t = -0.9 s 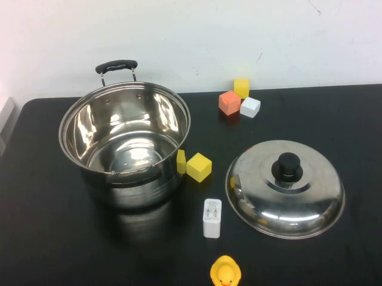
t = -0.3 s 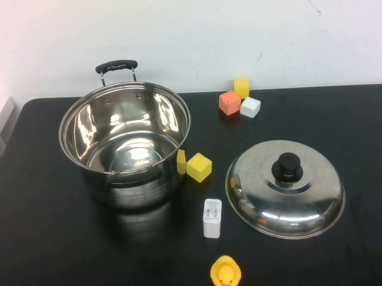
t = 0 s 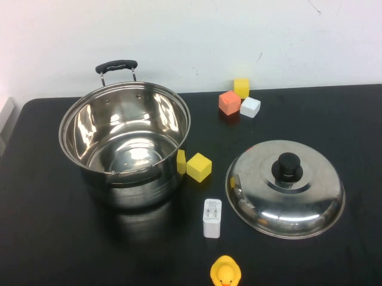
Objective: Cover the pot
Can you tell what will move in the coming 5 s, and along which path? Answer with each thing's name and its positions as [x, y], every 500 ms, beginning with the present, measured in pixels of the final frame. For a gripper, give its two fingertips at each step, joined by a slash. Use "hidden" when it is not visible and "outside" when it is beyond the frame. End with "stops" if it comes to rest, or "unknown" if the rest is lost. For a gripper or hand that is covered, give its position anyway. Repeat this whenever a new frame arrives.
steel lid with black knob: [285, 189] [285, 189] [285, 189] [285, 189] [285, 189] [285, 189] [286, 164] [259, 122] [200, 90] [155, 110] [128, 123]
robot's right gripper: outside outside outside outside [320, 99]/[354, 87] [274, 154]/[298, 145] [273, 165]/[289, 159] [267, 101]/[286, 88] [147, 54]/[165, 40] [110, 86]/[125, 74] [109, 97]/[124, 85]

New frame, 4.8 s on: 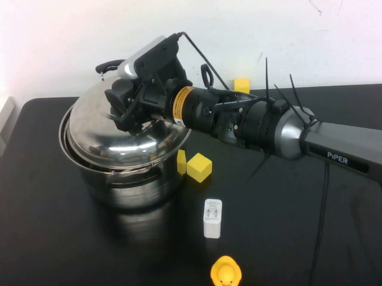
steel lid with black knob: [129, 122] [127, 124] [126, 125] [125, 126] [124, 126] stops
robot's right gripper: [111, 95]/[126, 84] [104, 100]/[119, 88] [104, 100]/[119, 88] [106, 100]/[121, 88] [104, 99]/[119, 86] [105, 101]/[119, 89] [100, 103]/[117, 89] [153, 45]/[156, 43] [303, 85]/[303, 85] outside outside

